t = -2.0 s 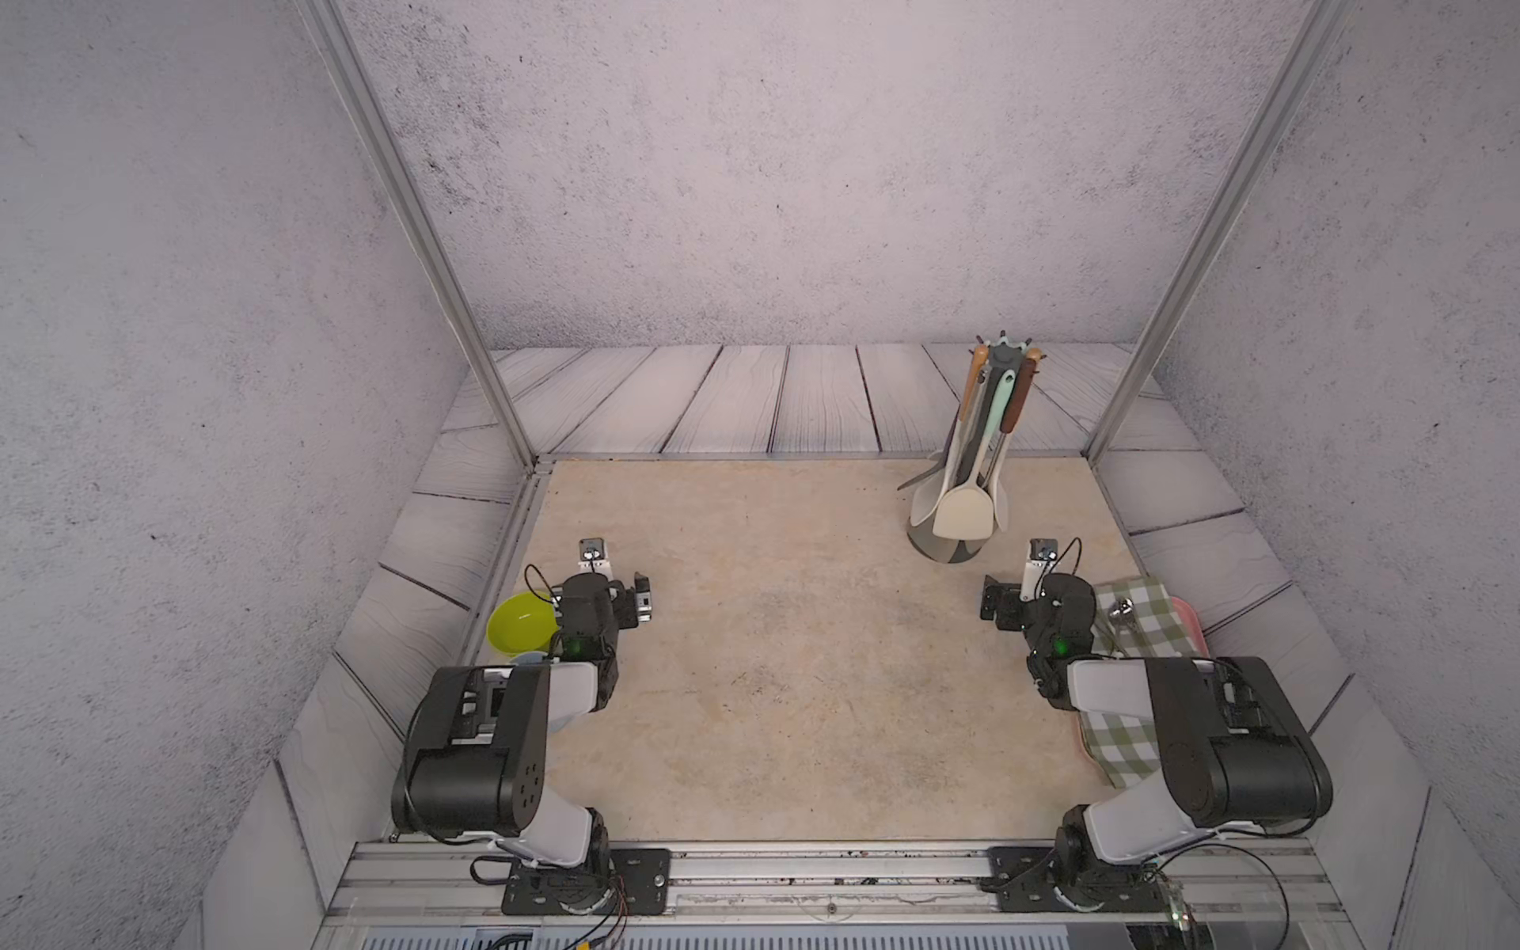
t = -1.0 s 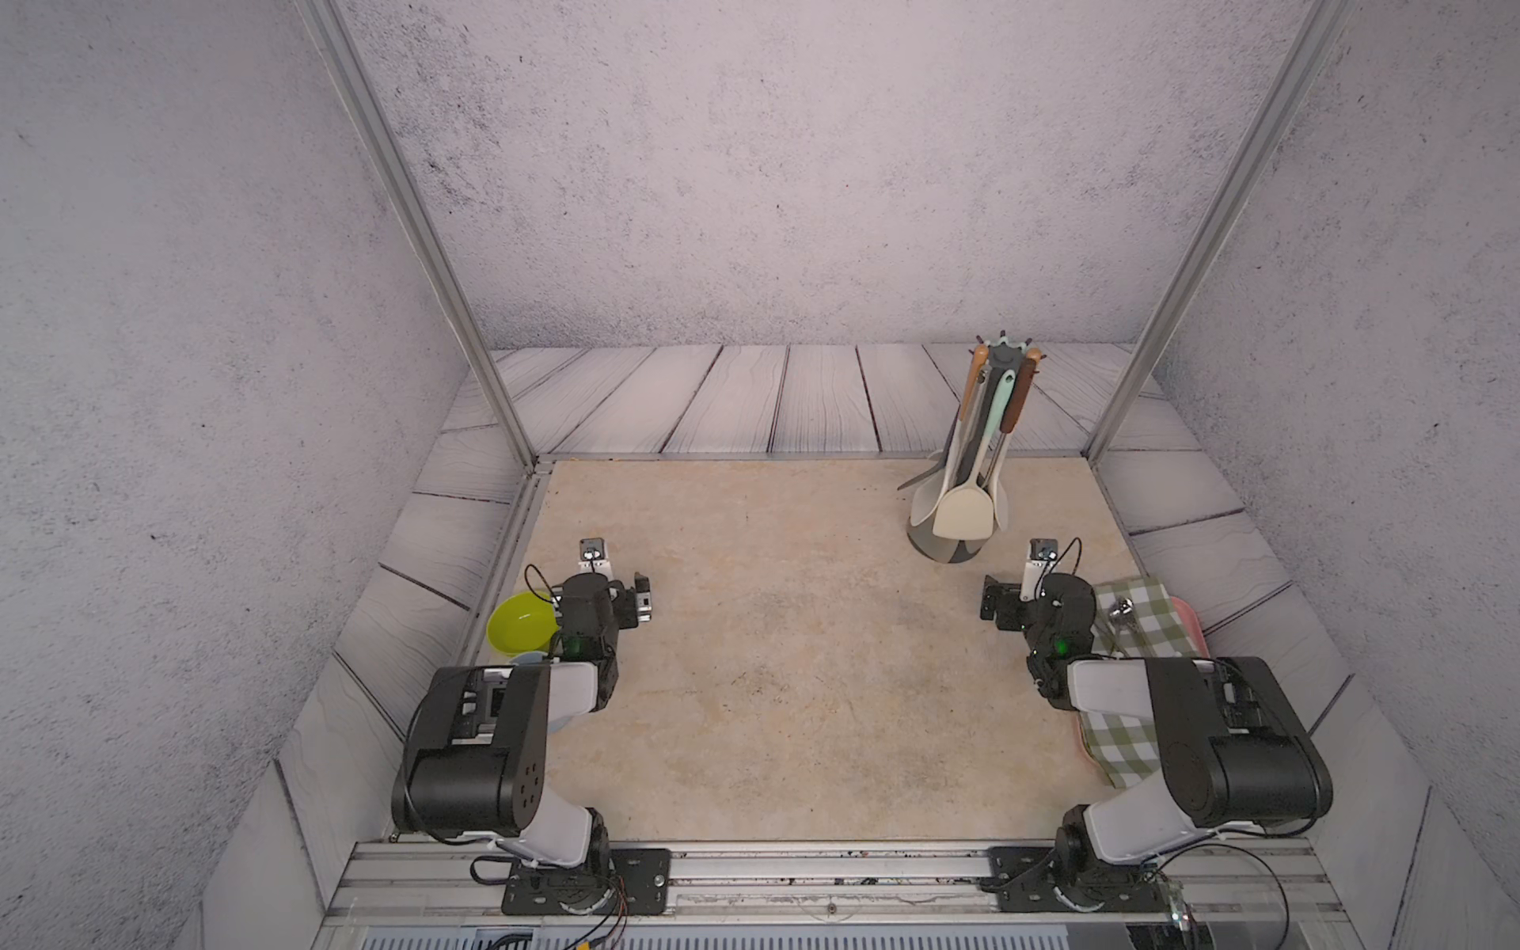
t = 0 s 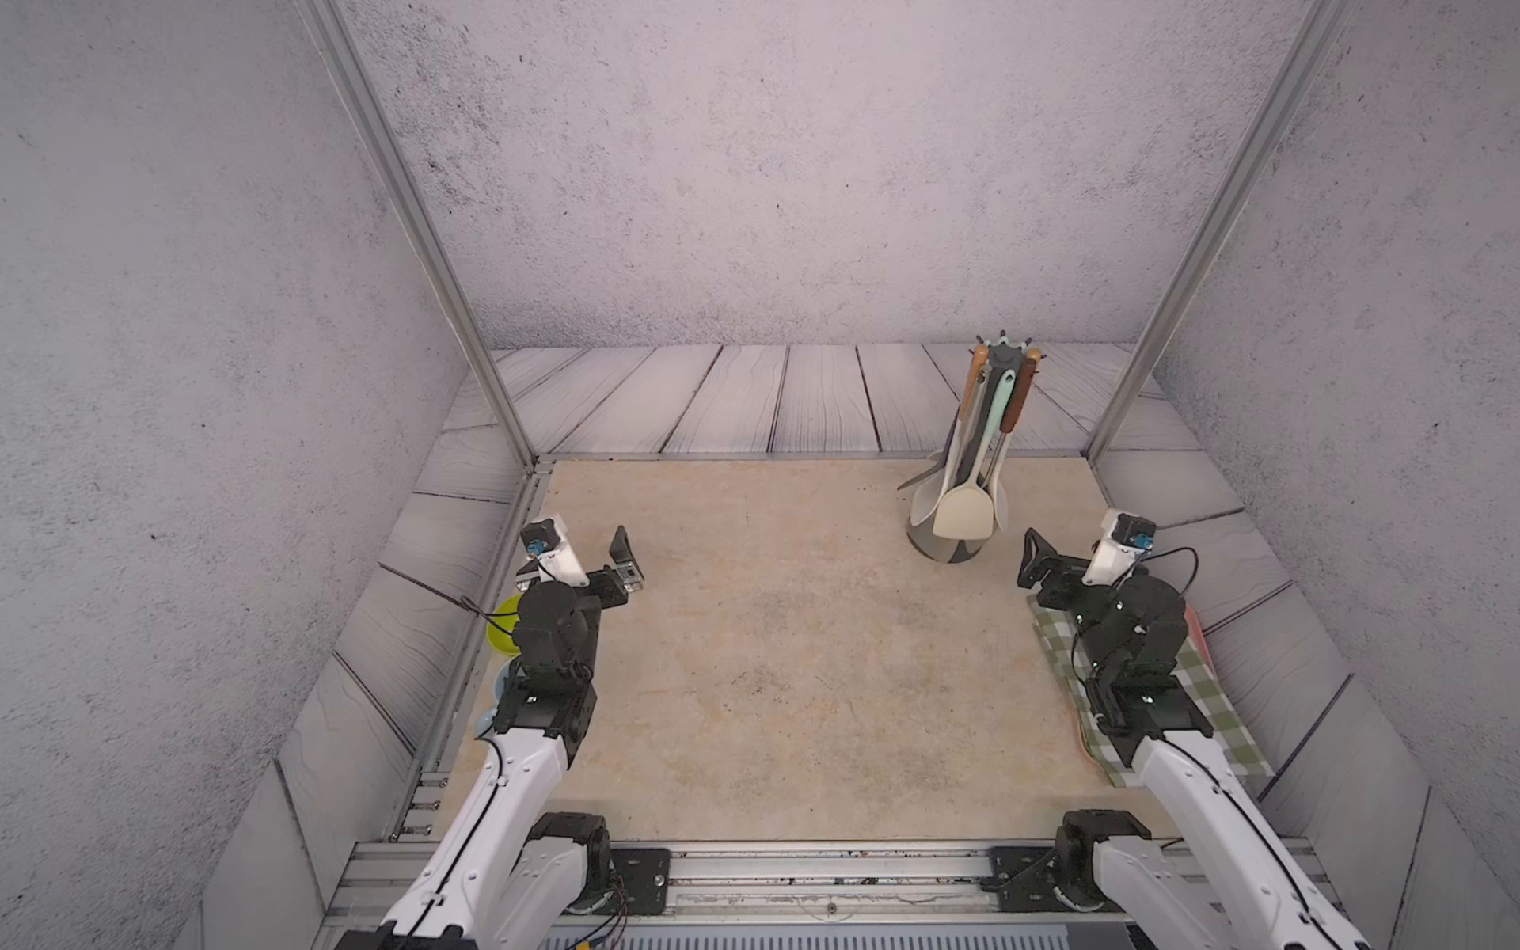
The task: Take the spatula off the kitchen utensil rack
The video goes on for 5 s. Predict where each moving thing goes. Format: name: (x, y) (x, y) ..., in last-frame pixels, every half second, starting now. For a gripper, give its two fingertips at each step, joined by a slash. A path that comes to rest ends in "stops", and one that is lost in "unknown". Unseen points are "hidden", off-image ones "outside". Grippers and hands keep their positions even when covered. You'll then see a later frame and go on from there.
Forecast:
robot's left gripper: (556, 547)/(622, 531) (601, 566)/(652, 549) (637, 589)/(680, 572) (691, 602)/(726, 584) (729, 598)/(774, 595) (733, 597)/(780, 598) (727, 593)/(775, 595) stops
robot's right gripper: (1030, 532)/(1094, 545) (1039, 574)/(1094, 589) (999, 587)/(1045, 607) (959, 590)/(996, 607) (941, 586)/(983, 595) (968, 503)/(1007, 510) (976, 457)/(1002, 461) (967, 451)/(989, 454) (975, 459)/(983, 460) (994, 453)/(995, 453) (978, 458)/(1009, 461)

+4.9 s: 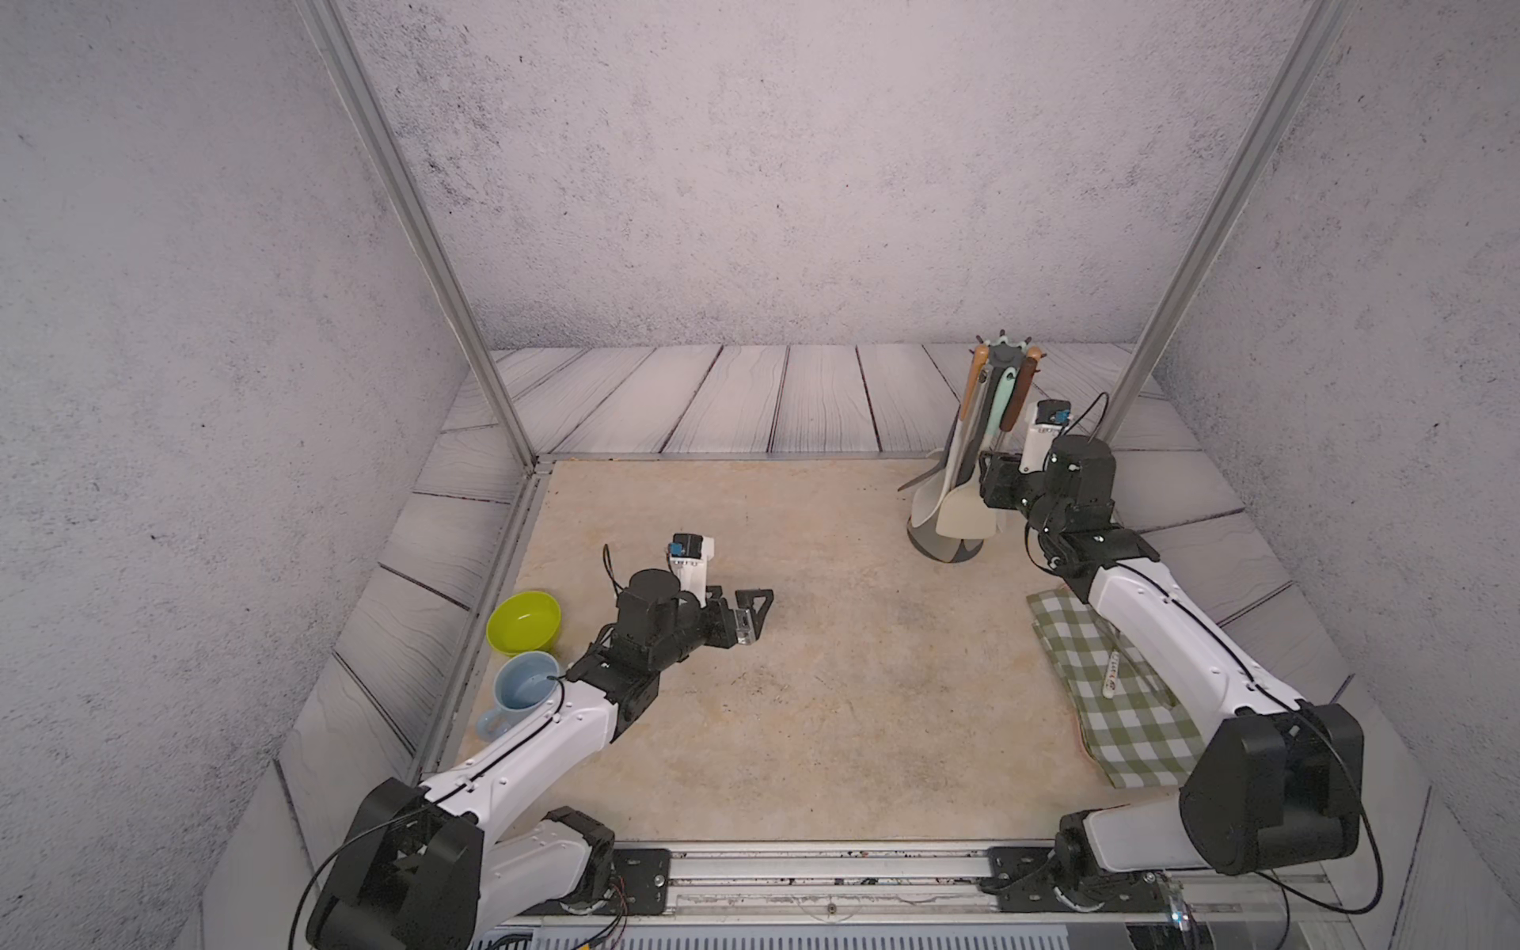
cream spatula with mint handle: (981, 463) (981, 461) (977, 459) (978, 451) (984, 453) (986, 454) (993, 465) (1000, 475) (1016, 482) (1025, 486) (990, 501)
robot's right gripper: (982, 454)/(1014, 458) (972, 459)/(992, 461) (963, 456)/(979, 457) (968, 450)/(988, 452) (971, 453)/(993, 457) (975, 458)/(983, 460) (982, 471)/(989, 472) (990, 483)/(996, 484) (1004, 497)/(1011, 498) (1015, 494)/(1021, 496) (986, 512)/(992, 512)

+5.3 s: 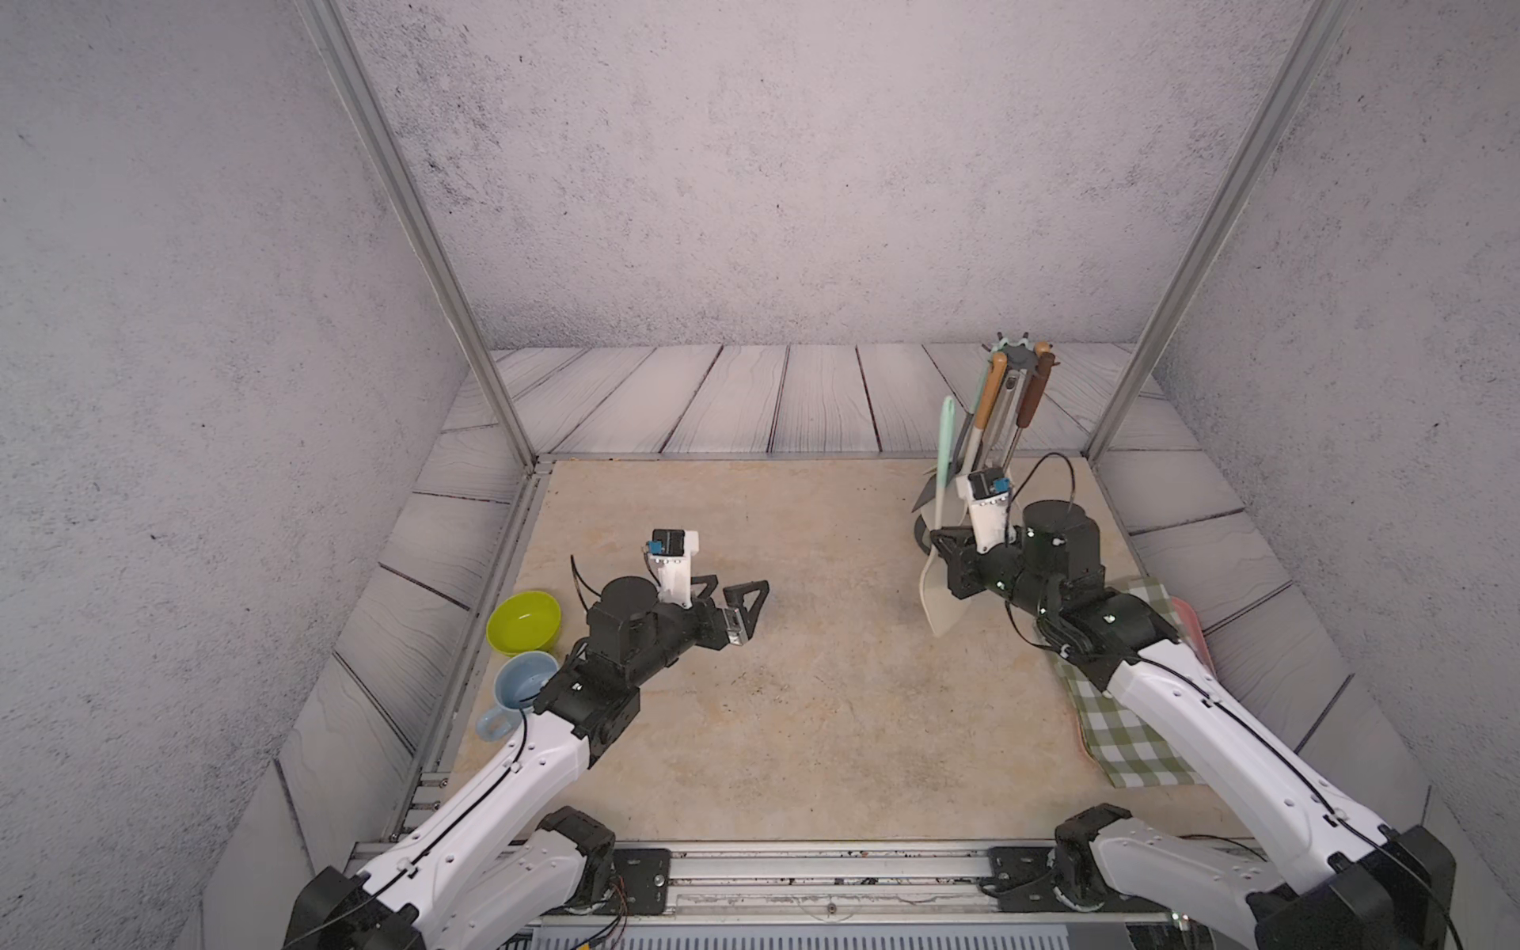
cream spatula with mint handle: (941, 525) (865, 585) (836, 618) (822, 622) (802, 615) (781, 575) (780, 563) (783, 555) (796, 568) (786, 589) (777, 589)
robot's left gripper: (718, 580)/(767, 586) (722, 528)/(772, 523) (744, 553)/(768, 542) (749, 559)/(752, 558) (723, 574)/(728, 572) (696, 566)/(700, 564) (697, 575)/(701, 573) (695, 592)/(718, 583) (685, 623)/(740, 615) (724, 645)/(778, 657) (760, 655)/(771, 658)
robot's right gripper: (932, 535)/(938, 533) (853, 591)/(857, 587) (827, 615)/(830, 610) (821, 623)/(824, 617) (797, 619)/(838, 579) (758, 580)/(805, 601) (764, 551)/(788, 595) (778, 556)/(780, 561) (789, 560)/(793, 564) (782, 586)/(787, 589) (775, 584)/(780, 587)

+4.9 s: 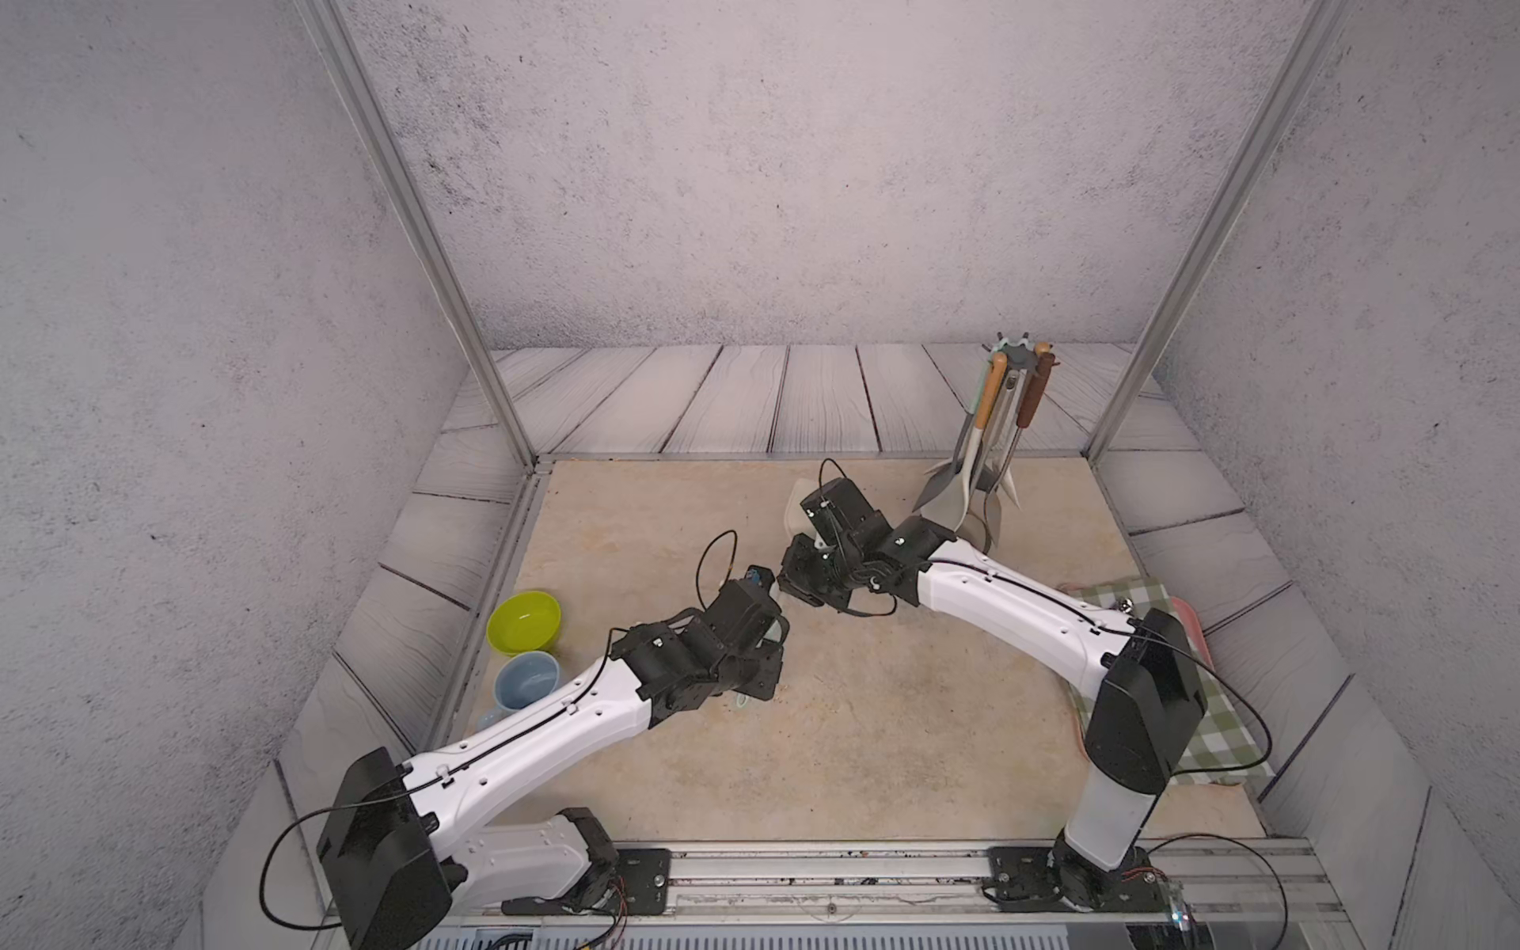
cream spatula with mint handle: (786, 589) (743, 591) (704, 607) (667, 619) (634, 620) (628, 643) (633, 663) (634, 665) (627, 665) stops
robot's left gripper: (761, 656)/(770, 658) (731, 662)/(743, 664) (668, 678)/(680, 677) (656, 689)/(667, 688) (624, 686)/(636, 683) (605, 684)/(634, 676) (642, 688)/(673, 675) (664, 702)/(694, 685) (635, 708)/(666, 690) (629, 708)/(659, 689) (655, 652)/(695, 630)
robot's right gripper: (776, 584)/(781, 587) (764, 589)/(806, 606) (835, 643)/(887, 632) (871, 640)/(924, 627) (875, 635)/(925, 624) (875, 635)/(924, 625) (870, 637)/(919, 626) (869, 636)/(917, 626) (868, 636)/(916, 626) (868, 636)/(915, 626) (879, 639)/(928, 627)

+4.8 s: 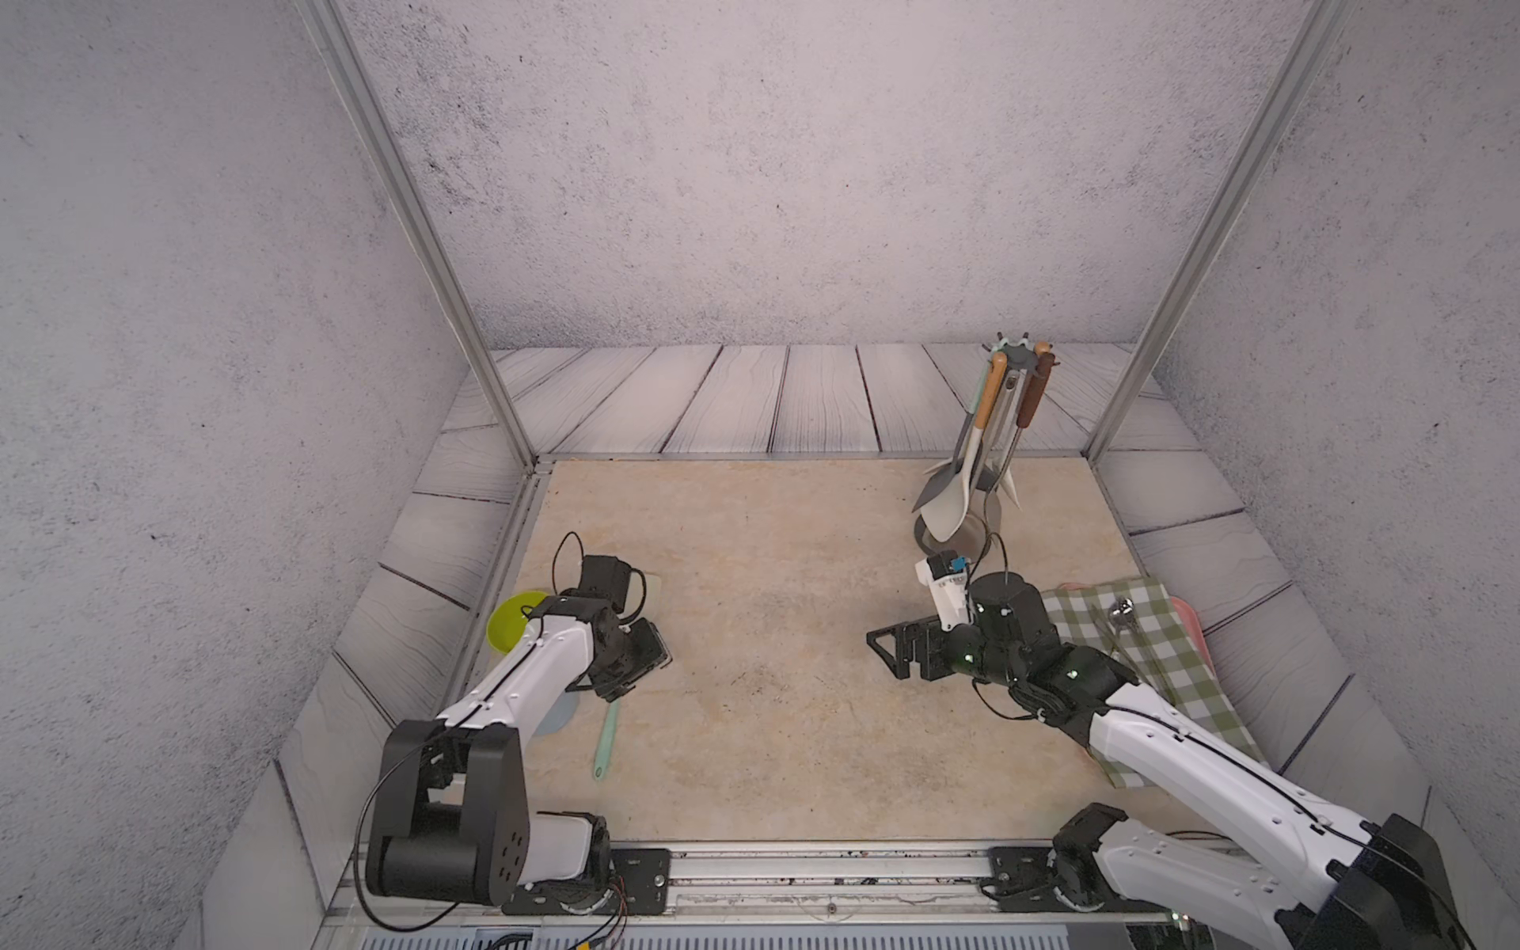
steel spatula: (983, 473) (983, 473) (983, 473) (983, 473) (983, 473) (984, 472) (983, 479) (986, 496) (996, 511) (1009, 524) (1002, 541)
robot's left gripper: (636, 685)/(668, 663) (706, 614)/(761, 599) (729, 623)/(786, 632) (734, 612)/(790, 624) stops
robot's right gripper: (870, 637)/(917, 626) (897, 633)/(949, 620) (928, 599)/(980, 596) (994, 510)/(1023, 518) (975, 468)/(994, 470) (975, 456)/(988, 456) (975, 461)/(980, 461) (985, 477)/(990, 477) (992, 493)/(998, 493) (998, 513)/(1003, 513) (1018, 515)/(1023, 515)

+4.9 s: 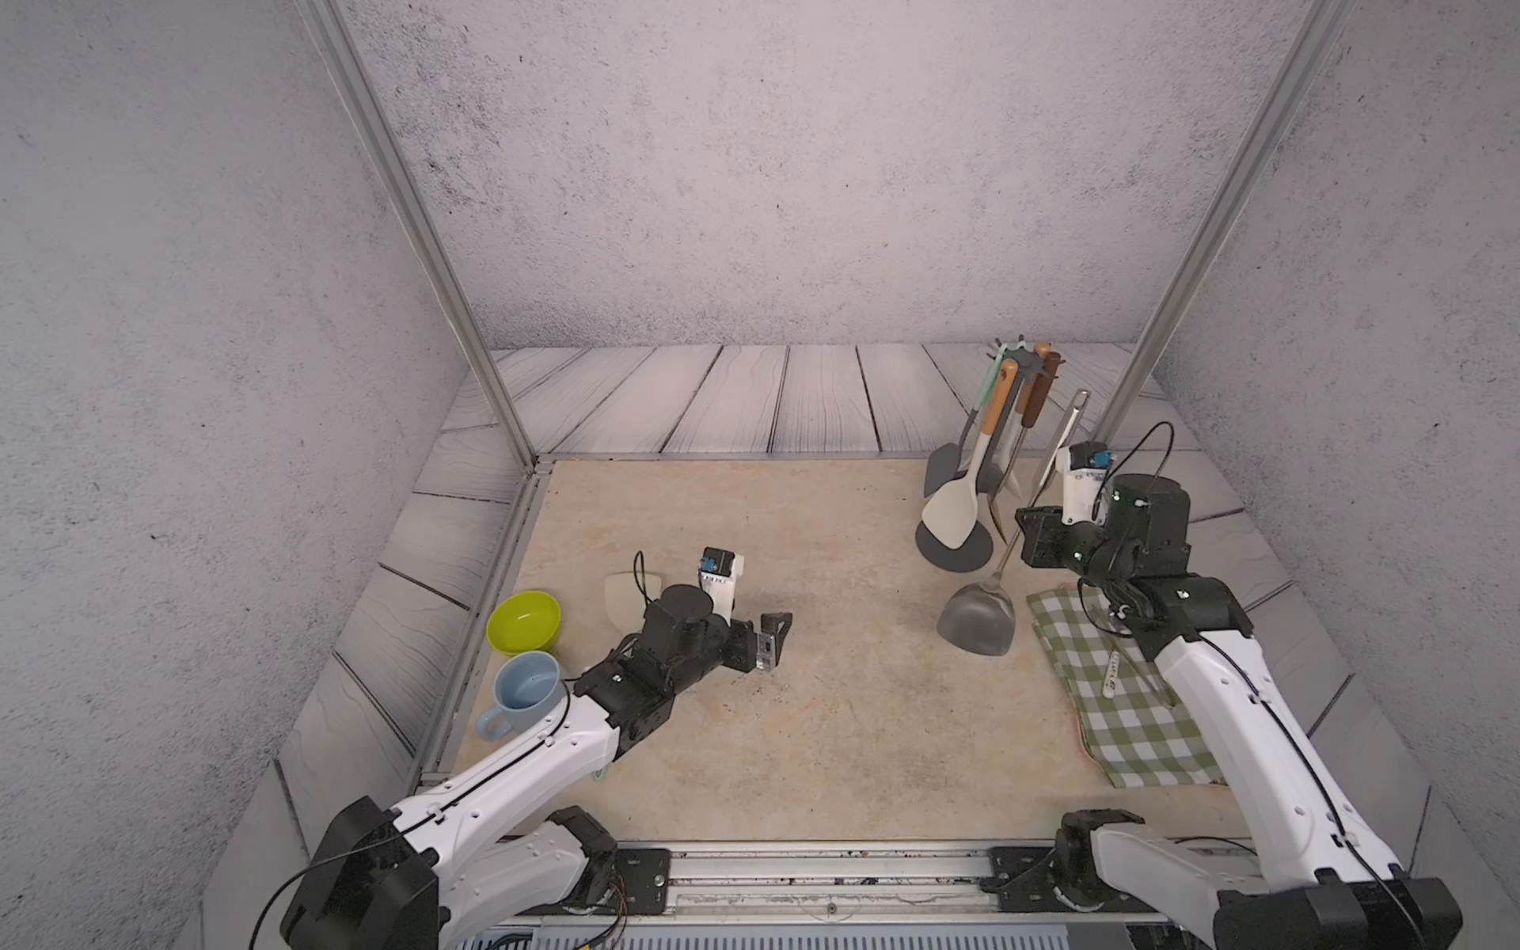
steel spatula: (1019, 534) (934, 570) (866, 625) (841, 649) (838, 651) (826, 635) (816, 615) (812, 607) (810, 608) (806, 566) (780, 595)
robot's left gripper: (735, 605)/(790, 618) (741, 599)/(793, 613) (735, 552)/(767, 537) (748, 552)/(766, 534) (749, 543)/(751, 541) (733, 536)/(736, 533) (708, 535)/(711, 532) (705, 535)/(707, 532) (704, 536)/(707, 533) (707, 545)/(710, 542) (639, 578)/(684, 547)
robot's right gripper: (1018, 514)/(1023, 514) (938, 546)/(942, 545) (836, 620)/(839, 616) (813, 637)/(815, 632) (814, 645)/(817, 640) (802, 634)/(834, 601) (795, 605)/(835, 627) (784, 560)/(804, 612) (788, 581)/(800, 622) (802, 562)/(802, 567) (798, 616)/(800, 621)

